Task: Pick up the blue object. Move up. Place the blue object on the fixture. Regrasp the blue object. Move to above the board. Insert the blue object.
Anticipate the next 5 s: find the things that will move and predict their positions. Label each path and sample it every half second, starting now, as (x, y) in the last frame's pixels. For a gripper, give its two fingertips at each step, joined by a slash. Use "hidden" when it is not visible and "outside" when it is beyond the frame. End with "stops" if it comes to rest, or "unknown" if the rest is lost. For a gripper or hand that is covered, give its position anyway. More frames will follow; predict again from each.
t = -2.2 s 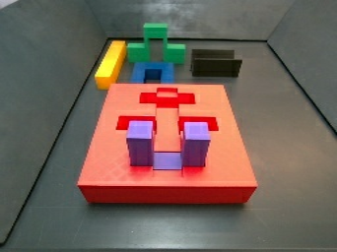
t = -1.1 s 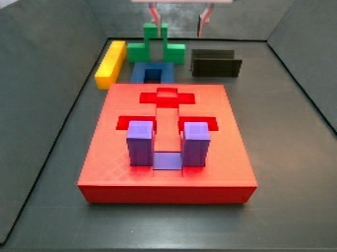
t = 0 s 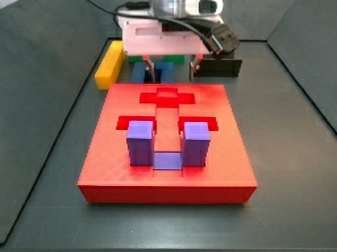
blue U-shaped block: (152, 76) (154, 76) (155, 76) (154, 74) (153, 67) (151, 60) (159, 53) (178, 41) (193, 32) (202, 26) (210, 20)
gripper: (190, 79)/(155, 80) (182, 86)/(161, 86) (178, 85)/(163, 86) (178, 84)/(163, 85) (175, 86)/(160, 86) (176, 66)/(159, 66) (182, 62)/(166, 63) (205, 46)/(188, 47) (219, 36)/(203, 37) (234, 30)/(217, 32) (239, 19)/(222, 19)

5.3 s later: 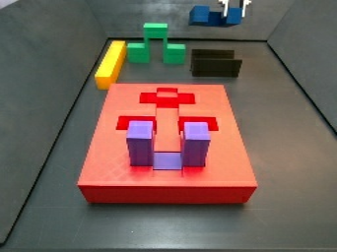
blue U-shaped block: (215, 16) (220, 24) (220, 35) (223, 45) (221, 49) (220, 51) (220, 54) stops
gripper: (242, 16)/(225, 16) (246, 21)/(230, 20) (246, 28)/(230, 28) (248, 40)/(232, 40) (247, 45)/(232, 44) (252, 47)/(224, 46) (253, 48)/(220, 46) (261, 22)/(226, 18) (267, 11)/(231, 7) (279, 11)/(243, 12) (291, 15)/(253, 21)

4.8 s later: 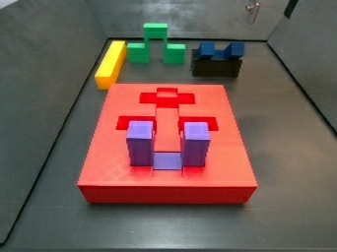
gripper: (287, 14)/(251, 20) (290, 18)/(249, 22) (276, 35)/(238, 36) (269, 36)/(233, 34) (262, 39)/(227, 37) (253, 47)/(219, 46) (253, 50)/(219, 49) (254, 52)/(221, 50) (244, 52)/(229, 51) stops

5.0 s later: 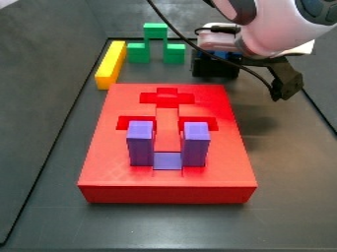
blue U-shaped block: (220, 54) hidden hidden hidden hidden hidden hidden (178, 10) (196, 45) (177, 64) (170, 68)
gripper: (243, 51)/(228, 50) (254, 17)/(238, 15) outside outside outside outside outside outside (232, 33)/(207, 34) (212, 52)/(189, 52) (204, 53)/(181, 54)

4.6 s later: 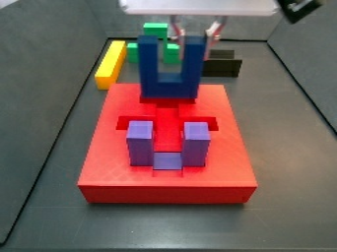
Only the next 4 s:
blue U-shaped block: (171, 67) (171, 68) (174, 69) (171, 72) (167, 75) (163, 76) (164, 79) (165, 86) (168, 93)
gripper: (205, 55)/(183, 55) (206, 52)/(184, 54) (204, 56)/(182, 57) (204, 58)/(182, 60) (197, 62)/(175, 63) (195, 62)/(173, 63) (195, 66)/(173, 67) (196, 75)/(175, 76) (198, 85)/(178, 86)

